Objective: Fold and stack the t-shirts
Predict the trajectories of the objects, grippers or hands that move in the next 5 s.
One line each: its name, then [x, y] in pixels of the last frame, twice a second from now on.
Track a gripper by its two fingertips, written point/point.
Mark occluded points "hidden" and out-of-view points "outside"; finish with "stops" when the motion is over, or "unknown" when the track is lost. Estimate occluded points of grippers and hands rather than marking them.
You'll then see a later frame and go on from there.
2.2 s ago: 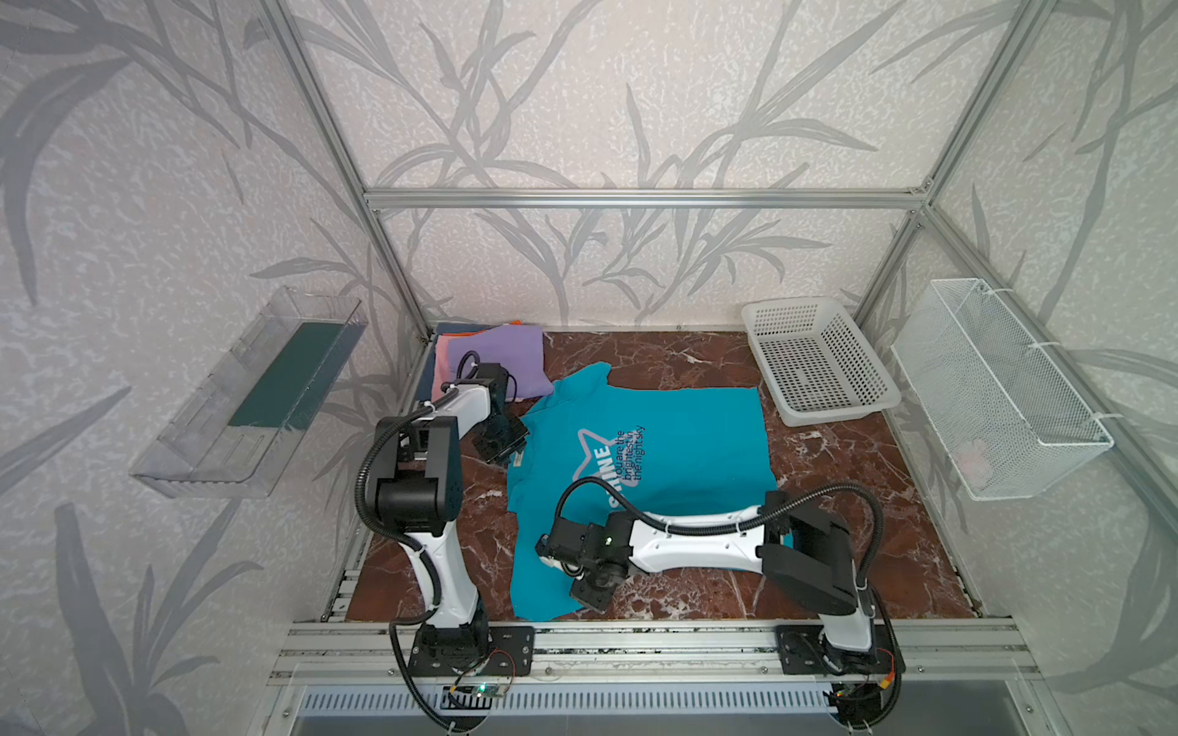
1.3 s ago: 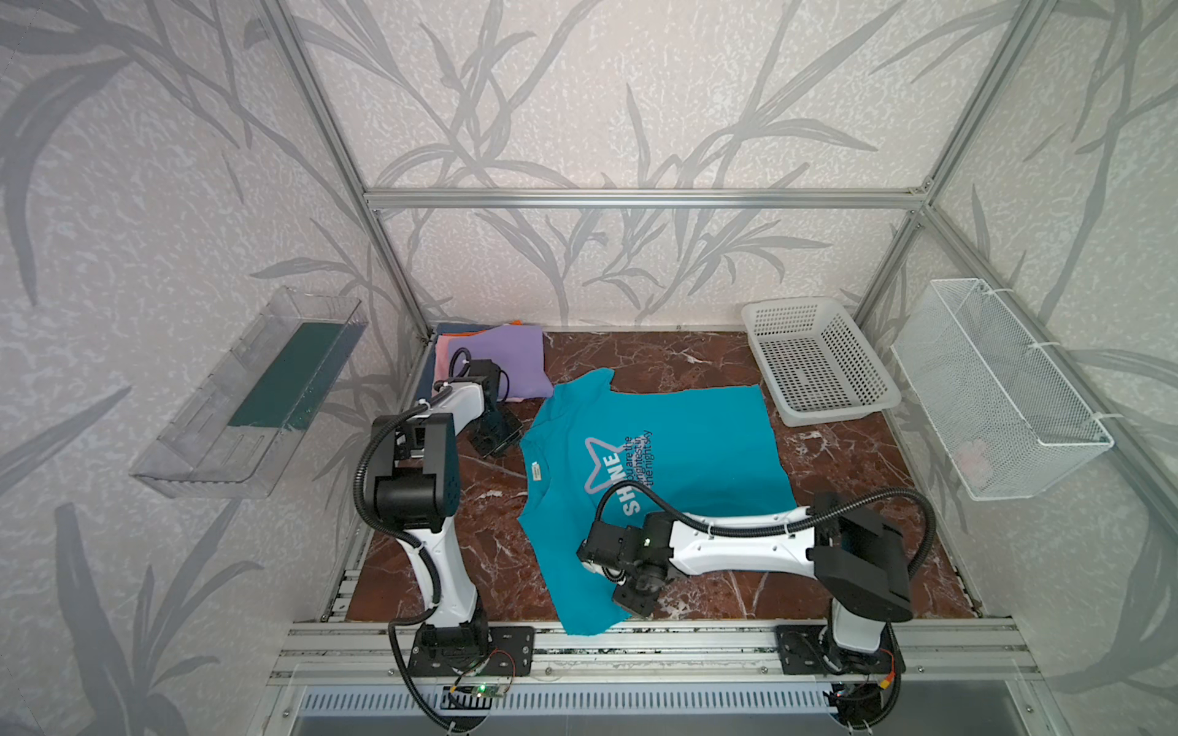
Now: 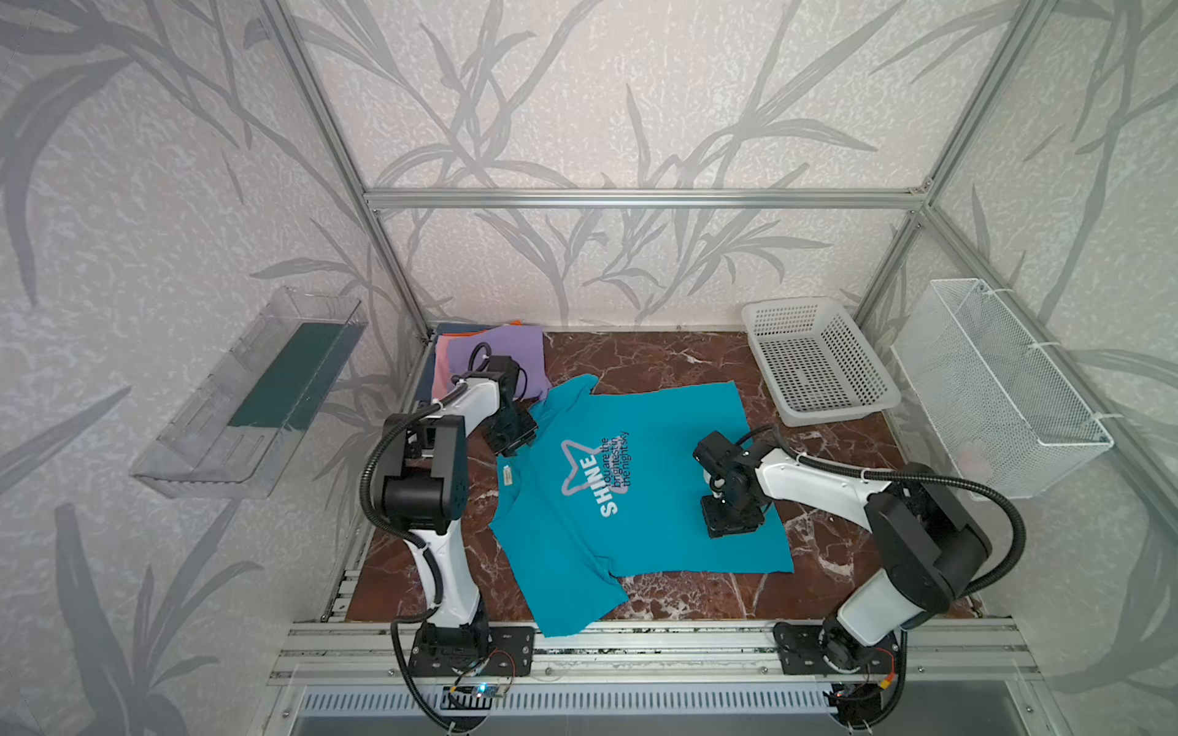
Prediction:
teal printed t-shirt: [630, 493] [645, 497] [661, 502] [662, 505] [666, 513] [666, 513] [666, 512] stops
robot's left gripper: [518, 454]/[529, 446] [558, 386]/[575, 378] [574, 394]/[584, 391] [585, 379]/[585, 379] [595, 468]/[609, 470] [579, 418]/[596, 416] [602, 451]/[602, 451] [596, 381]/[596, 381] [547, 369]/[581, 381] [577, 395]/[579, 395] [584, 402]/[584, 402]
robot's right gripper: [710, 534]/[729, 532] [747, 537]/[770, 545] [739, 516]/[761, 524] [735, 515]/[757, 523] [729, 512]/[750, 520] [727, 510]/[747, 517] [727, 512]/[747, 519] [726, 514]/[747, 521] [723, 509]/[744, 516] [714, 492]/[733, 498] [714, 495]/[732, 500]

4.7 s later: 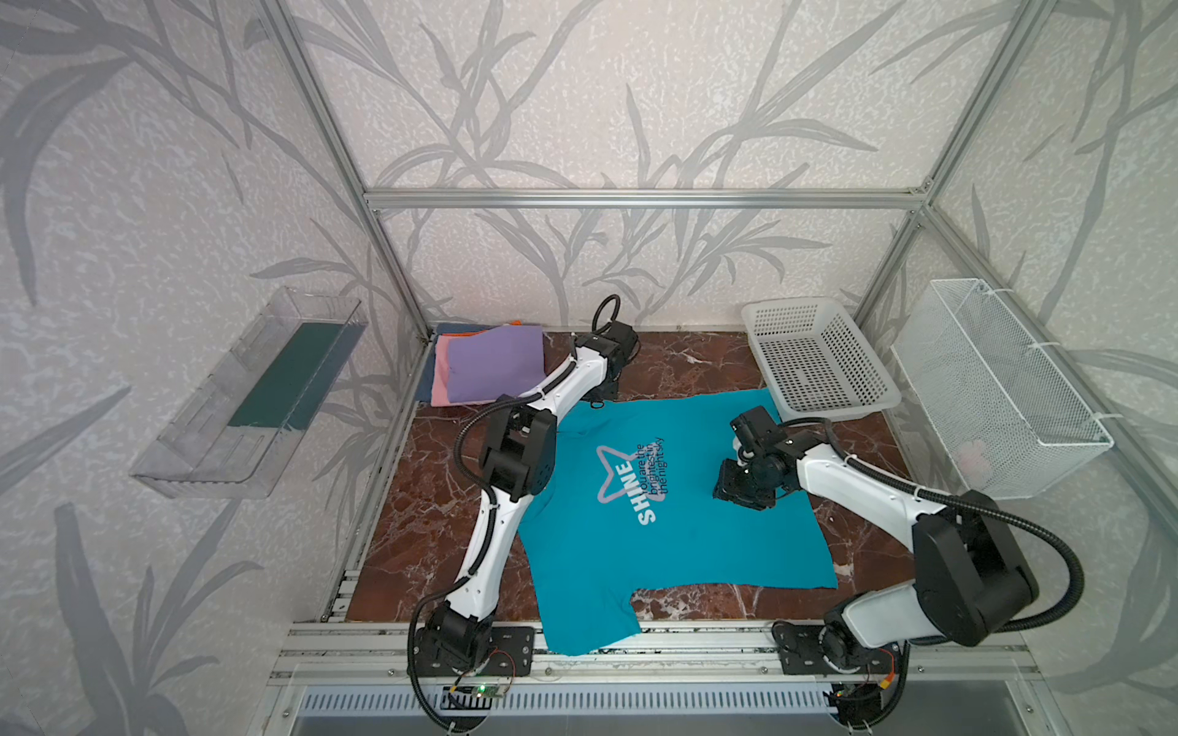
white plastic basket: [819, 359] [819, 359] [819, 359] [819, 359] [819, 359] [819, 359] [833, 355] [845, 352] stops
robot's left gripper: [586, 394]/[586, 394] [586, 397]/[586, 397] [604, 370]/[613, 367] [588, 364]/[606, 359] [551, 372]/[575, 365] [566, 371]/[567, 371] [567, 371]/[567, 371] [566, 371]/[566, 371] [564, 373]/[564, 373] [564, 363]/[564, 363] [566, 343]/[566, 343]
robot's right gripper: [713, 494]/[732, 500] [714, 496]/[732, 502] [708, 481]/[726, 487] [725, 423]/[743, 428] [726, 413]/[743, 416] [735, 389]/[753, 391] [748, 361]/[767, 362] [763, 359]/[783, 359] [756, 371]/[773, 373] [731, 366]/[751, 368] [751, 392]/[776, 395]

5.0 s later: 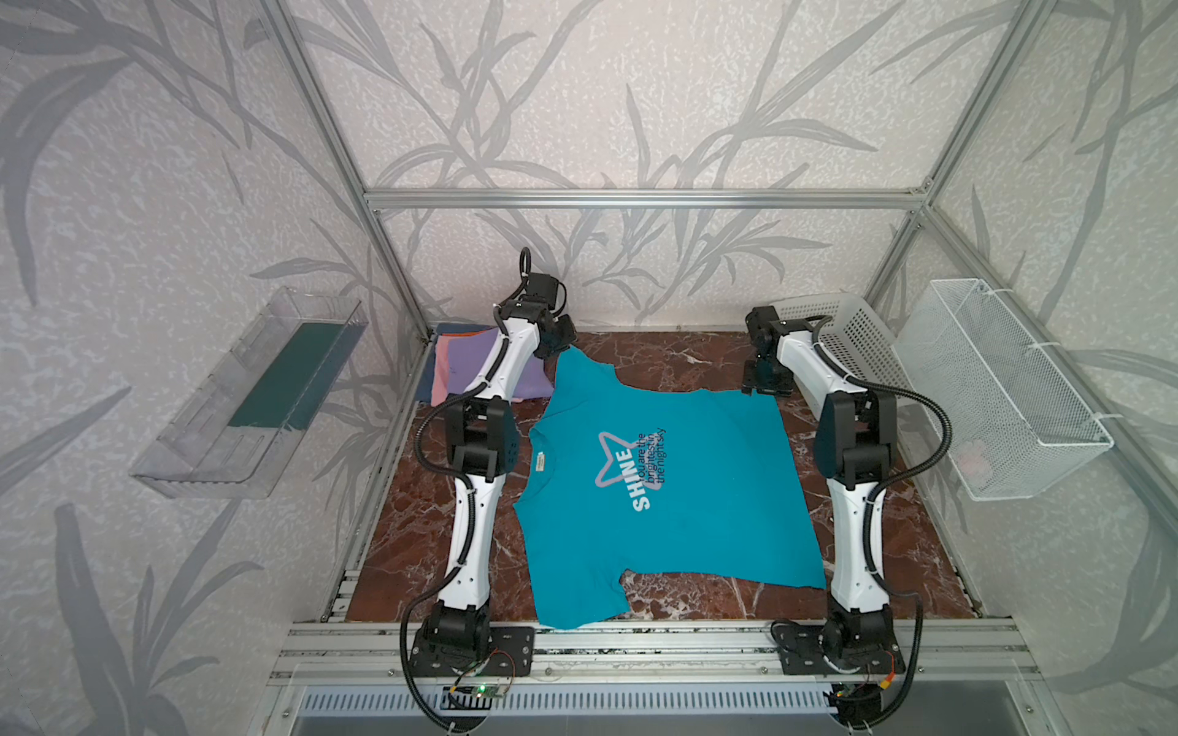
teal printed t-shirt: [655, 489] [655, 489] [655, 489] [657, 488] [657, 495] [659, 506] stops
robot's left gripper: [566, 343]/[566, 343] [565, 346]/[565, 346] [563, 348]/[563, 348] [557, 348]/[557, 348] [547, 381]/[547, 381] [537, 431]/[537, 431] [536, 462]/[536, 462] [522, 479]/[534, 474] [551, 431]/[570, 424] [579, 431]/[603, 424] [593, 436]/[593, 436]
robot's right gripper: [751, 392]/[776, 395] [754, 387]/[775, 390] [763, 391]/[764, 391] [771, 387]/[772, 387] [778, 411]/[779, 412] [783, 442]/[784, 442] [785, 459]/[789, 460] [790, 450]/[807, 456] [736, 441]/[740, 442] [669, 449]/[674, 448] [680, 444]/[687, 443]

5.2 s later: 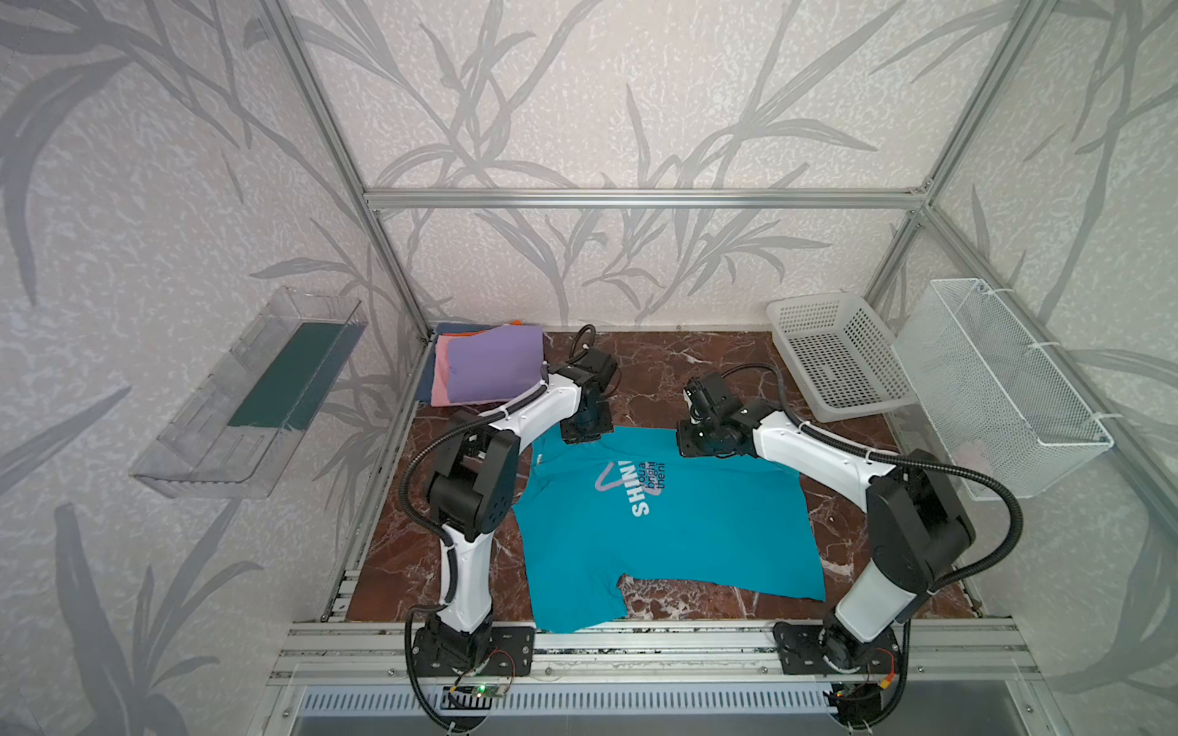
robot's left gripper: [593, 437]/[593, 437] [596, 496]/[612, 495] [582, 444]/[600, 441] [571, 431]/[589, 426] [531, 438]/[549, 431] [524, 436]/[543, 429] [545, 447]/[559, 443] [553, 453]/[558, 452] [556, 450]/[556, 450] [556, 462]/[556, 462] [558, 462]/[558, 462]
robot's right gripper: [681, 443]/[688, 443] [680, 443]/[687, 443] [687, 449]/[695, 449] [723, 453]/[730, 454] [736, 438]/[742, 439] stops

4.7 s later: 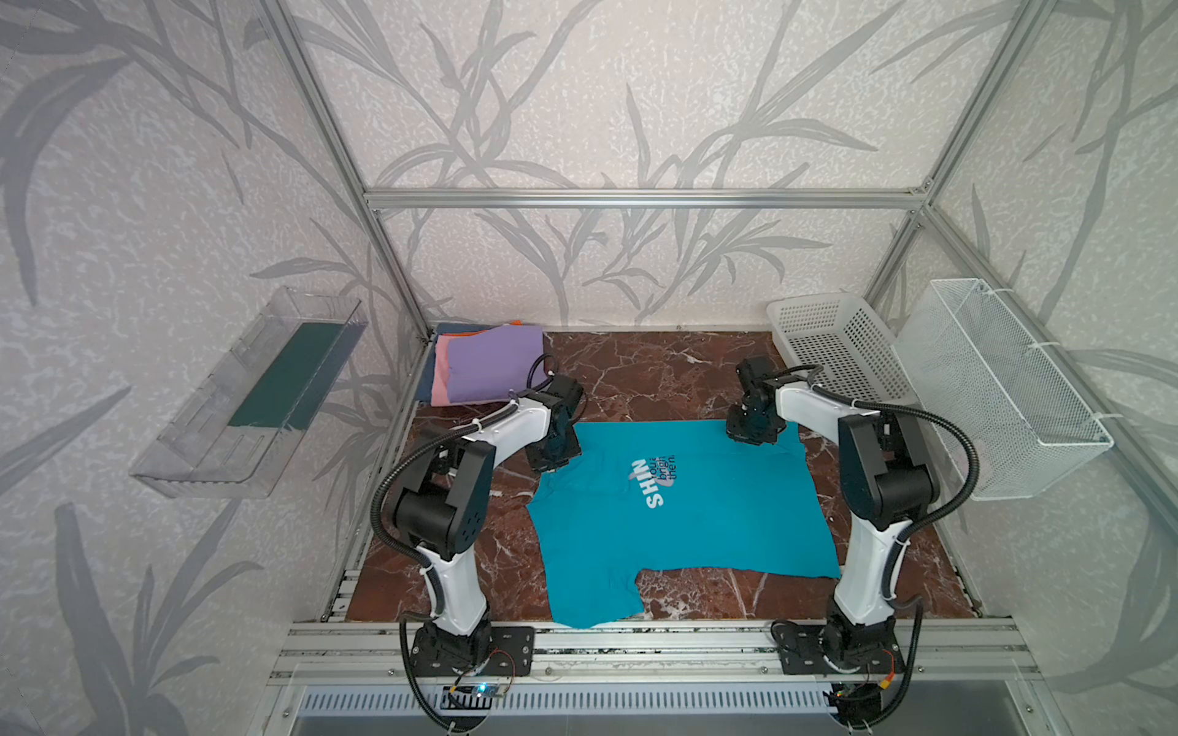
robot's left gripper: [557, 465]/[557, 465] [557, 459]/[557, 459] [558, 476]/[558, 475] [551, 476]/[563, 470] [549, 480]/[562, 475] [553, 487]/[553, 487] [557, 483]/[557, 483] [570, 505]/[570, 505] [566, 497]/[579, 491] [546, 544]/[558, 542] [542, 557]/[559, 553]
robot's right gripper: [735, 438]/[741, 439] [735, 438]/[741, 439] [735, 438]/[741, 440] [714, 428]/[723, 428] [649, 479]/[660, 477] [632, 487]/[643, 486] [631, 486]/[643, 485] [632, 486]/[644, 485] [656, 490]/[669, 488] [752, 509]/[770, 511] [645, 486]/[659, 486]

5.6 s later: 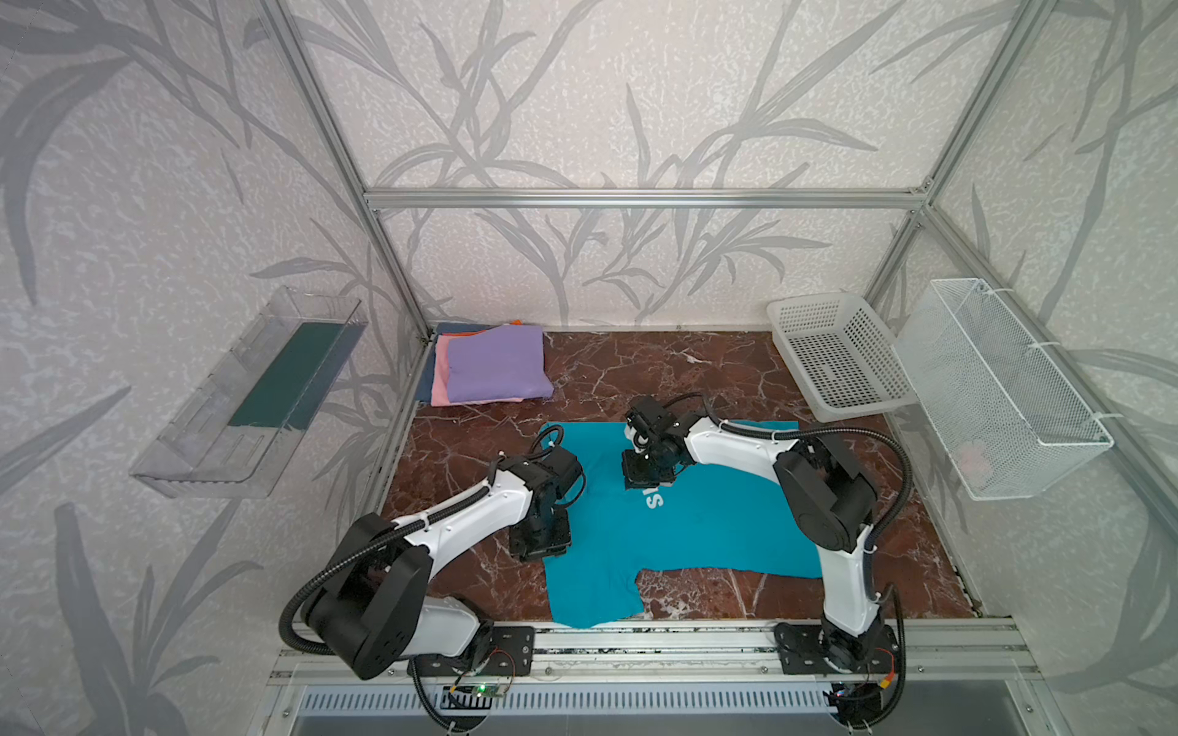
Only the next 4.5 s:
teal printed t-shirt: [672, 506] [672, 508] [672, 508] [672, 508] [672, 508] [666, 491] stops
robot's left gripper: [538, 559]/[555, 555] [539, 557]/[556, 553] [538, 556]/[556, 552] [541, 450]/[559, 442] [570, 427]/[570, 427] [543, 430]/[543, 430] [537, 427]/[542, 425] [550, 536]/[571, 533] [538, 592]/[572, 588] [550, 598]/[579, 593]
robot's right gripper: [625, 485]/[627, 485] [629, 486]/[630, 486] [634, 496]/[646, 496] [648, 463]/[657, 462] [644, 442]/[644, 442] [639, 417]/[639, 417] [657, 410]/[658, 410] [782, 492]/[793, 496] [808, 513]/[835, 531] [807, 526]/[821, 536]

